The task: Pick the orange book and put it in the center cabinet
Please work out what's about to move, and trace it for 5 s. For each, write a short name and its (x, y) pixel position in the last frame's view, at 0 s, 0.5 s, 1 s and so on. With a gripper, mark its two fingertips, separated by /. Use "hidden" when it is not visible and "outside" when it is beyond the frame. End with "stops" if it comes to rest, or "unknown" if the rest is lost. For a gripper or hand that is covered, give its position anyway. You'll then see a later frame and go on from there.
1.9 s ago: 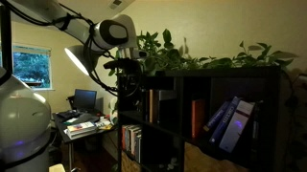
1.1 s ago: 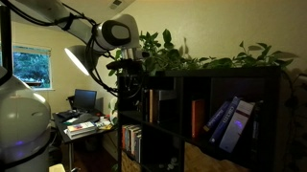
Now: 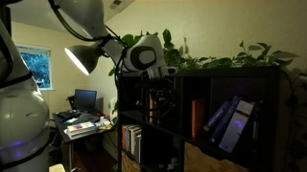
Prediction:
black robot gripper: (156, 111)/(171, 112) (162, 111)/(177, 112) (177, 113)/(192, 114) (181, 113)/(195, 113) (183, 114)/(198, 114) (187, 113)/(203, 114) (191, 113)/(207, 115) (193, 114)/(209, 117) (193, 115)/(208, 118) (197, 116)/(203, 118) (198, 117)/(203, 118)

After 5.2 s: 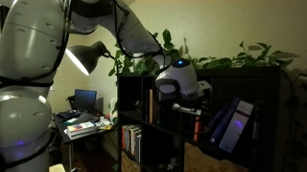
orange book: (201, 121) (198, 124) (197, 124) (195, 124) (187, 126) (176, 125) (169, 118) (161, 111) (161, 109) (163, 108) (164, 107)
black robot gripper: (198, 118)/(202, 118) (196, 119)/(200, 120) (194, 119)/(199, 120) (193, 119)/(197, 120) (184, 120)/(189, 121) (173, 119)/(177, 120) (165, 113)/(169, 113) (157, 106)/(161, 107) (157, 105)/(161, 106) (159, 104)/(163, 105) (160, 104)/(164, 104)

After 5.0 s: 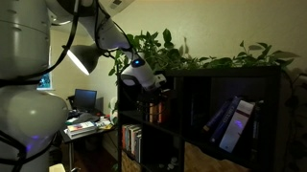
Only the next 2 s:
orange book: (164, 107) (169, 110) (171, 111) (170, 110) (169, 109)
black robot gripper: (160, 104)/(164, 104) (164, 108)/(168, 108) (166, 109)/(170, 109) (161, 109)/(168, 109) (156, 110)/(165, 110)

